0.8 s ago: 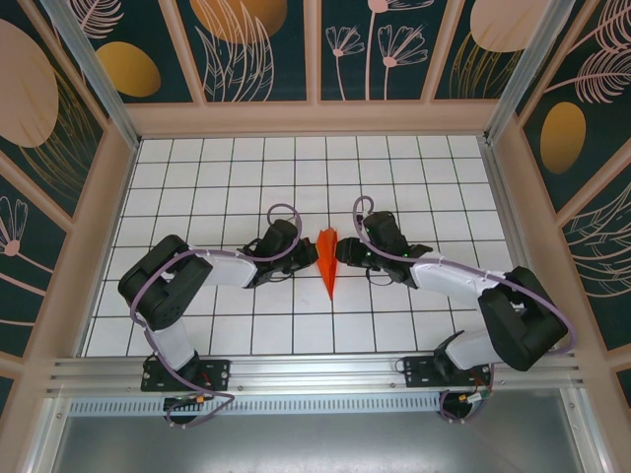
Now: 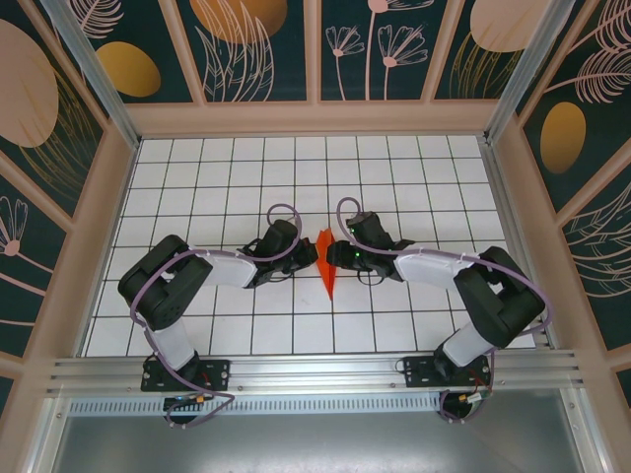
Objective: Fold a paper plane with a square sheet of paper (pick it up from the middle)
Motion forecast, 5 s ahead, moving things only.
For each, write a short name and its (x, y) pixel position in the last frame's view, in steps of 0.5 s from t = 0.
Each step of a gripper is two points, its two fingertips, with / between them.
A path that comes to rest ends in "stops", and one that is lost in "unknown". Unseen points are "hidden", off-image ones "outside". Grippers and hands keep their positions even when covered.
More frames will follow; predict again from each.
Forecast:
orange paper plane: (326, 258) (326, 258) (327, 258) (328, 258) (331, 258) (335, 258) (339, 257) (341, 257) (339, 250) (336, 226) (335, 215)
robot's left gripper: (315, 253)/(316, 253) (315, 253)/(315, 253) (315, 253)/(315, 253) (315, 253)/(315, 253) (312, 255)/(313, 254) (301, 258)/(308, 255) (266, 247)/(291, 238) (254, 249)/(283, 236) (252, 251)/(283, 237) (240, 253)/(271, 239) (233, 255)/(263, 239)
robot's right gripper: (330, 255)/(342, 257) (327, 249)/(340, 251) (322, 262)/(334, 263) (320, 269)/(333, 270) (324, 268)/(334, 270) (331, 264)/(332, 264) (347, 260)/(349, 260) (345, 262)/(351, 262) (345, 261)/(349, 261) (340, 226)/(340, 226) (338, 219)/(340, 219)

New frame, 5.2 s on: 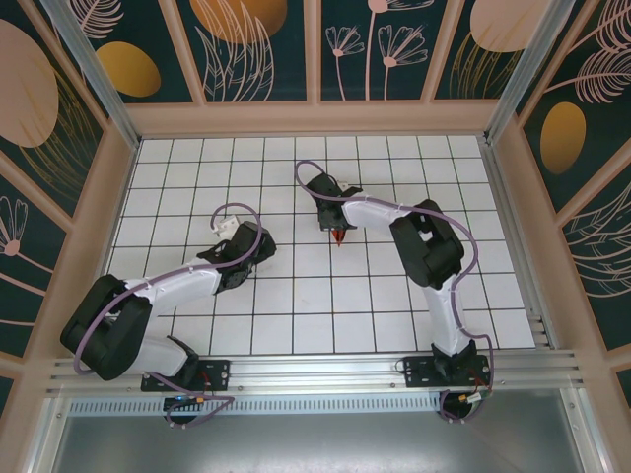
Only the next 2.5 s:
robot's left gripper: (232, 255)/(263, 240) (233, 255)/(264, 240) (222, 215)/(254, 200) (158, 225)/(192, 208) (156, 227)/(191, 215) (166, 221)/(201, 214)
robot's right gripper: (336, 220)/(340, 220) (334, 220)/(341, 220) (347, 174)/(377, 180) (442, 199)/(474, 217) (444, 210)/(476, 224) (430, 215)/(463, 222)

